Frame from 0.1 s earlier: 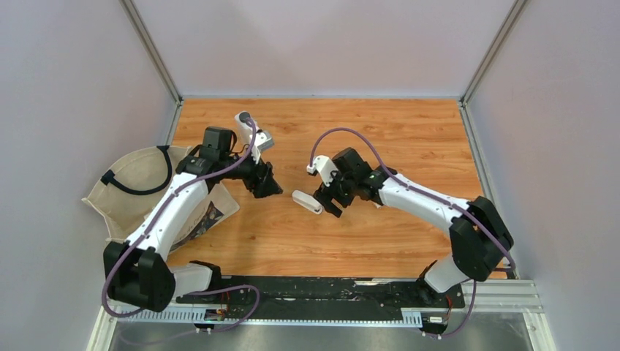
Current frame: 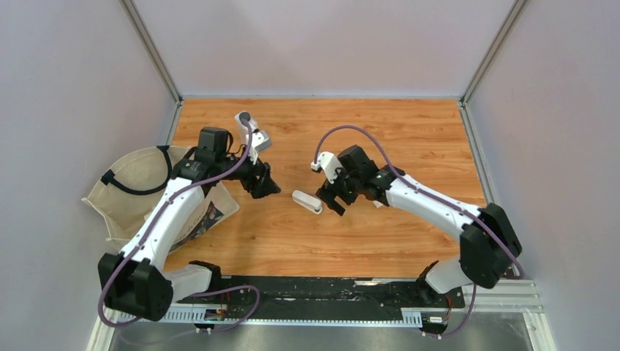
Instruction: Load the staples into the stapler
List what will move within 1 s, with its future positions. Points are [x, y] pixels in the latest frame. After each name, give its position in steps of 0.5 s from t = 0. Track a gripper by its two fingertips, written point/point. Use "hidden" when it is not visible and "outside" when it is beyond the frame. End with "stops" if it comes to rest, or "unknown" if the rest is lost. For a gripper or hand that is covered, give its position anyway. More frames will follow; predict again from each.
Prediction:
robot's left gripper: [270, 173]/[280, 189] [213, 154]/[238, 175] [150, 184]/[187, 196]
robot's right gripper: [330, 206]/[343, 185] [376, 171]/[403, 149] [449, 155]/[495, 152]

